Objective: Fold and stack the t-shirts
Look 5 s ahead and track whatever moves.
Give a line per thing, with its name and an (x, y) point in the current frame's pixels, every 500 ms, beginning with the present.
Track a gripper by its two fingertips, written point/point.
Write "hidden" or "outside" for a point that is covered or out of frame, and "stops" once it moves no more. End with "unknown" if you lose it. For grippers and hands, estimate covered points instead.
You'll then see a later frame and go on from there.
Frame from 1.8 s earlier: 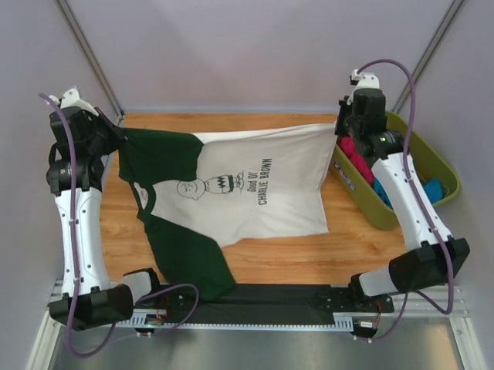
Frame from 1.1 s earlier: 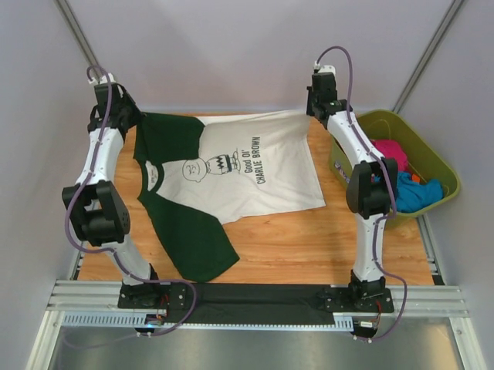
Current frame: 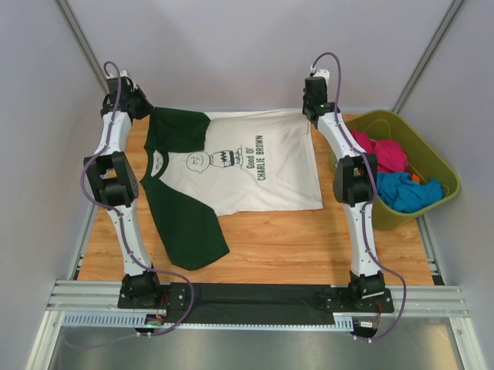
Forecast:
white and green Charlie Brown t-shirt: (220, 173) (220, 174) (220, 176) (220, 182) stops
robot's left gripper: (155, 109)/(155, 109) (153, 111)/(153, 111) (153, 119)/(153, 119) (154, 134)/(154, 134) (154, 139)/(154, 139) (155, 148)/(155, 148) (155, 154)/(155, 154) (154, 154)/(154, 154) (154, 155)/(155, 155) (142, 151)/(155, 141) (173, 130)/(186, 121)
robot's right gripper: (314, 108)/(314, 108) (316, 112)/(316, 112) (319, 117)/(319, 117) (318, 126)/(318, 126) (317, 133)/(317, 133) (317, 143)/(317, 143) (317, 143)/(317, 143) (316, 145)/(316, 145) (316, 148)/(316, 148) (303, 147)/(318, 147) (298, 132)/(308, 133)

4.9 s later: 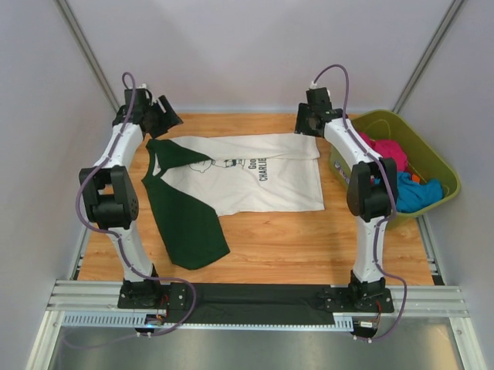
robot's left gripper: (168, 131)/(182, 122) (170, 150)/(182, 140) (164, 166)/(176, 157) (159, 169)/(168, 162) (161, 165)/(161, 165) (156, 160)/(156, 160) (153, 161)/(153, 161) (153, 170)/(153, 170) (145, 170)/(158, 161) (189, 125)/(208, 119) (218, 139)/(234, 136)
robot's right gripper: (298, 132)/(310, 134) (295, 147)/(301, 148) (296, 144)/(301, 145) (296, 142)/(301, 143) (297, 141)/(303, 142) (298, 143)/(304, 144) (299, 144)/(305, 146) (300, 153)/(305, 153) (302, 153)/(306, 154) (291, 141)/(295, 142) (281, 153)/(282, 153)

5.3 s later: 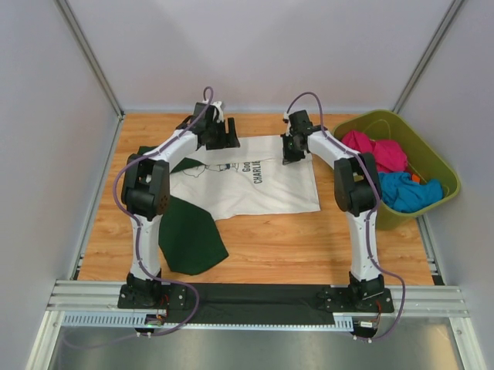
robot's left gripper: (224, 147)/(240, 145) (214, 158)/(230, 158) (206, 166)/(223, 167) (194, 168)/(211, 167) (171, 148)/(178, 145) (163, 163)/(163, 163) (150, 158)/(150, 158) (148, 152)/(148, 152) (141, 140)/(159, 130) (140, 197)/(157, 180) (154, 252)/(168, 233)
robot's right gripper: (284, 163)/(284, 163) (290, 159)/(291, 159) (299, 150)/(300, 150) (300, 158)/(300, 158) (293, 136)/(293, 136) (291, 151)/(291, 151) (291, 152)/(291, 152) (286, 148)/(287, 148) (274, 124)/(292, 126) (286, 158)/(310, 163) (298, 192)/(321, 203)

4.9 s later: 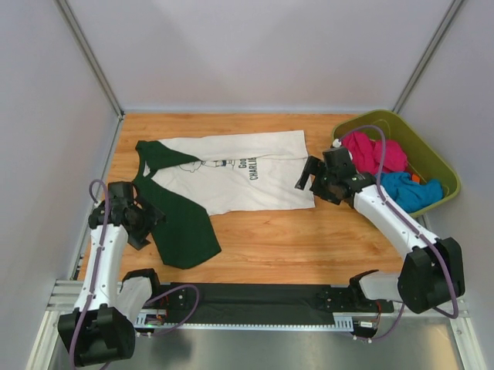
robot's left gripper: (150, 241)/(164, 221) (159, 254)/(172, 235) (134, 223)/(147, 206) (138, 219)/(149, 205) (141, 214)/(151, 203) (142, 213)/(151, 203) (146, 207)/(146, 207) (139, 197)/(139, 197) (135, 183)/(135, 183) (137, 205)/(141, 201) (137, 219)/(152, 200)
robot's right gripper: (296, 187)/(320, 196) (299, 205)/(320, 218) (301, 205)/(320, 218) (300, 201)/(315, 211) (306, 202)/(316, 209) (307, 204)/(314, 208) (310, 204)/(310, 204) (311, 204)/(311, 204) (311, 186)/(311, 186) (313, 195)/(313, 195) (311, 197)/(311, 197)

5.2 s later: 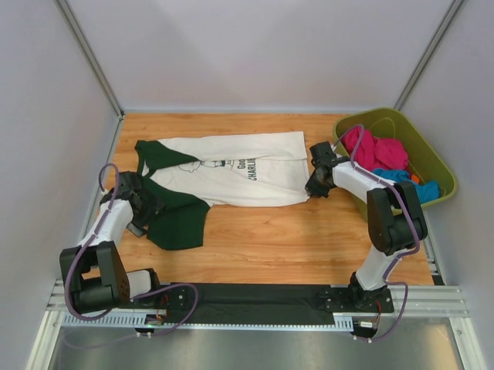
white and green Charlie Brown t-shirt: (212, 178) (212, 179) (211, 181) (211, 177) (214, 169) (218, 161) (219, 158) stops
robot's left gripper: (148, 231)/(163, 212) (158, 235)/(158, 235) (155, 245)/(155, 245) (142, 218)/(142, 218) (136, 178)/(136, 178) (142, 144)/(142, 144) (151, 129)/(151, 129) (153, 121)/(153, 121) (149, 126)/(149, 126) (147, 135)/(147, 135) (146, 142)/(146, 142)
robot's right gripper: (310, 195)/(310, 195) (308, 192)/(308, 192) (309, 197)/(309, 197) (311, 192)/(311, 192) (306, 164)/(306, 164) (308, 161)/(308, 161) (309, 163)/(309, 163) (310, 158)/(310, 158) (307, 154)/(307, 154) (305, 147)/(305, 147) (305, 149)/(305, 149)

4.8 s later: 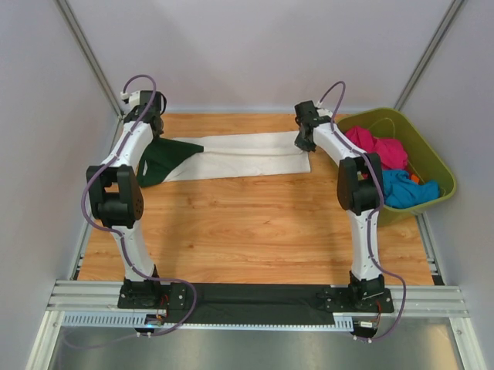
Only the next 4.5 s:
robot's left gripper: (146, 139)/(146, 139) (145, 143)/(145, 143) (143, 150)/(143, 150) (144, 149)/(144, 149) (142, 136)/(154, 130) (136, 142)/(158, 130) (140, 185)/(156, 170) (140, 184)/(157, 173) (148, 170)/(150, 169) (144, 168)/(157, 165)
robot's right gripper: (305, 149)/(305, 149) (305, 147)/(305, 147) (304, 147)/(304, 147) (302, 146)/(305, 148) (296, 140)/(309, 147) (288, 121)/(309, 130) (268, 139)/(289, 143) (279, 156)/(298, 159) (285, 163)/(300, 164) (286, 163)/(302, 165)

